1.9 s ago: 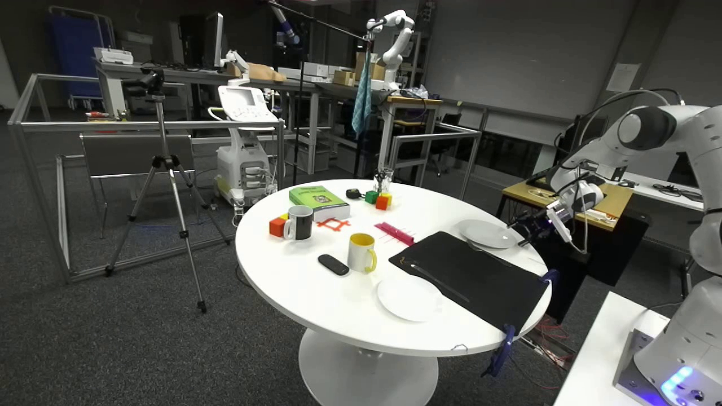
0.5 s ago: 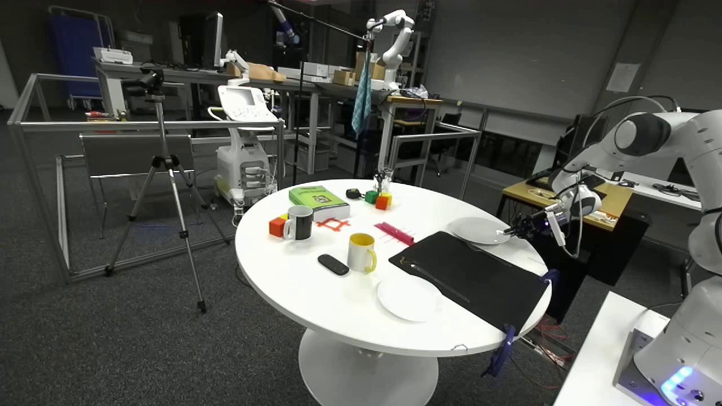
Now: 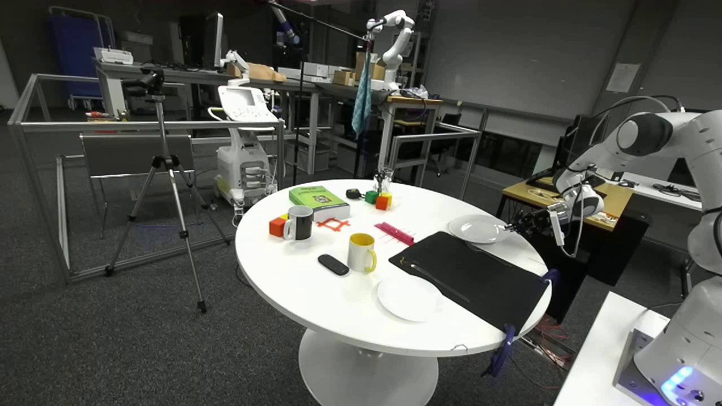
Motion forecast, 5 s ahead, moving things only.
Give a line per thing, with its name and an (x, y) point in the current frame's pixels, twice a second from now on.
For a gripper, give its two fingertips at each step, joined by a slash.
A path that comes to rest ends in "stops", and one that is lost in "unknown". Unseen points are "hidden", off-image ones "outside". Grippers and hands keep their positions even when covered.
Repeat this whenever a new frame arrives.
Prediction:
large light grey plate: (477, 229) (478, 229) (480, 224) (481, 217) (477, 216) (470, 224) (469, 236) (471, 246) (474, 254) stops
gripper: (504, 232)/(504, 231) (504, 231)/(504, 230) (505, 230)/(505, 229) (507, 220)/(507, 219) (502, 218)/(502, 217) (494, 225)/(494, 224) (493, 234)/(493, 233) (495, 241)/(495, 240) (497, 246)/(497, 245) stops

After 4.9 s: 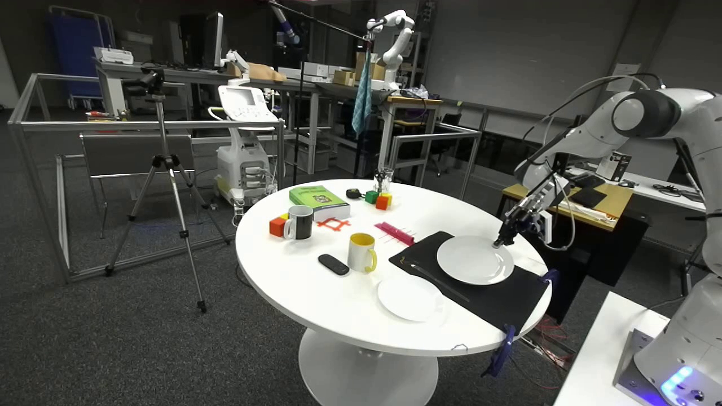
gripper: (496, 250)/(496, 249) (496, 250)/(496, 249) (498, 250)/(498, 249) (496, 251)/(496, 251) (490, 252)/(490, 251) (485, 251)/(485, 250) (483, 251)/(483, 250) (483, 252)/(482, 251) (486, 261)/(483, 252) (486, 258)/(482, 244) (488, 254)/(483, 241)

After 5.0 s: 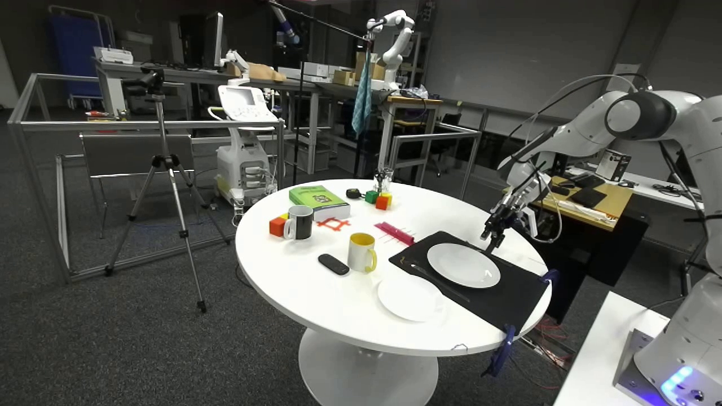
gripper: (488, 254)/(483, 241) (488, 253)/(482, 242) (483, 251)/(477, 244) (476, 251)/(469, 248) (473, 254)/(466, 256) (474, 255)/(467, 257) (474, 255)/(467, 258) (468, 250)/(462, 253) (454, 243)/(452, 247) (433, 246)/(436, 250) (416, 253)/(422, 257)

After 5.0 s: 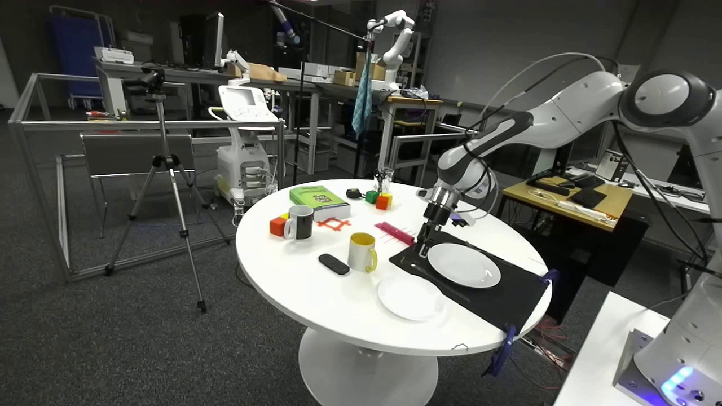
small white plate: (410, 298) (410, 298) (410, 298) (410, 298) (410, 298) (411, 299) (416, 307) (420, 309) (416, 299) (413, 288) (411, 275)
gripper: (416, 253)/(422, 257) (410, 261)/(418, 264) (409, 267)/(418, 269) (409, 273)/(419, 272) (409, 277)/(419, 275) (408, 282)/(419, 279) (413, 287)/(419, 284) (420, 283)/(420, 283) (417, 280)/(418, 280) (416, 269)/(417, 269) (414, 254)/(415, 253)

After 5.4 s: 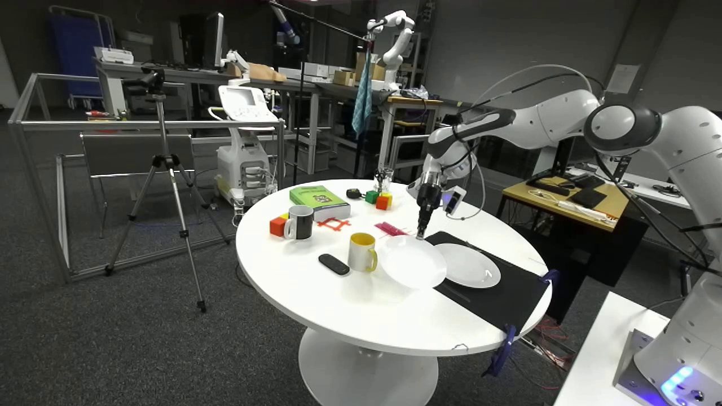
small white plate: (413, 262) (428, 253) (443, 244) (460, 238) (475, 232) (473, 231) (472, 234) (471, 235) (470, 234) stops
gripper: (420, 241)/(420, 241) (438, 231)/(438, 230) (457, 225)/(457, 225) (479, 221)/(479, 221) (494, 221)/(494, 220) (492, 221)/(492, 220) (491, 224)/(491, 223) (491, 226)/(491, 225) (491, 230)/(490, 230) (491, 225)/(491, 224) (485, 227)/(485, 226)

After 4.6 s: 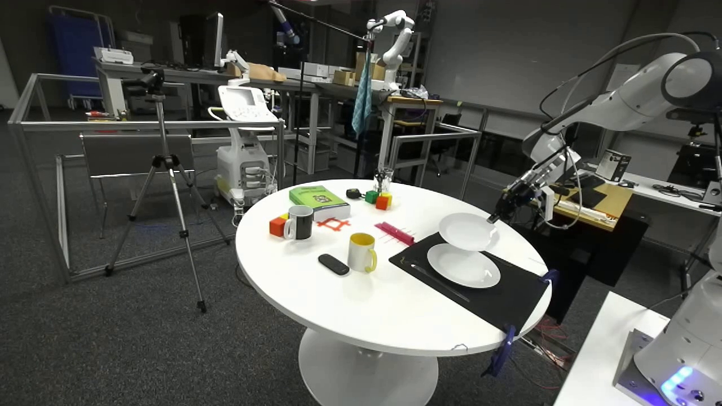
small white plate: (468, 232) (464, 237) (461, 242) (458, 247) (460, 252) (462, 256) (466, 259) stops
gripper: (490, 224)/(490, 224) (484, 229)/(484, 228) (483, 238)/(483, 238) (480, 243)/(480, 242) (482, 247)/(482, 247) (486, 250)/(486, 250) (489, 253)/(489, 252) stops

